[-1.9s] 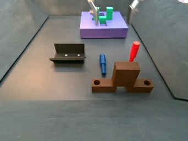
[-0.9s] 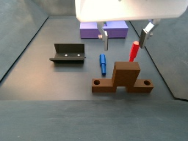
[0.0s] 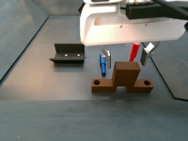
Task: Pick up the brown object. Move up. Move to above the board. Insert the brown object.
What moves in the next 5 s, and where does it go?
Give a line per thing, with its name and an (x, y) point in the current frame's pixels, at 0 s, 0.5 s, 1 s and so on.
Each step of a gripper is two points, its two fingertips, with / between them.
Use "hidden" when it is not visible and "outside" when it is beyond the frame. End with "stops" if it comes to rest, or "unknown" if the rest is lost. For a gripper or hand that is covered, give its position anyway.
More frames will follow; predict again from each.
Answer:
brown T-shaped block with two holes: (124, 79) (124, 79) (124, 79) (124, 79) (124, 78) (124, 76) (126, 72) (134, 48) (141, 14) hidden hidden
gripper: (109, 65)/(140, 64) (109, 74)/(139, 72) (108, 77)/(137, 75) (116, 75)/(129, 75) (117, 75)/(130, 75) (118, 75)/(132, 75) (117, 72)/(130, 72) (121, 52)/(137, 53) outside outside outside

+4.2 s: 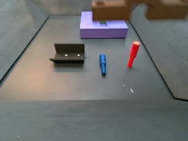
brown T-shaped block with two holes: (142, 1) hidden hidden hidden hidden hidden hidden (104, 0) (103, 2) (104, 4) (104, 6)

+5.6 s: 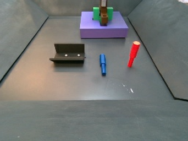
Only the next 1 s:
brown T-shaped block with two holes: (103, 11) (103, 14) (102, 16)
gripper: (102, 2)/(102, 4) (101, 6)/(101, 9) (100, 9)/(100, 11)

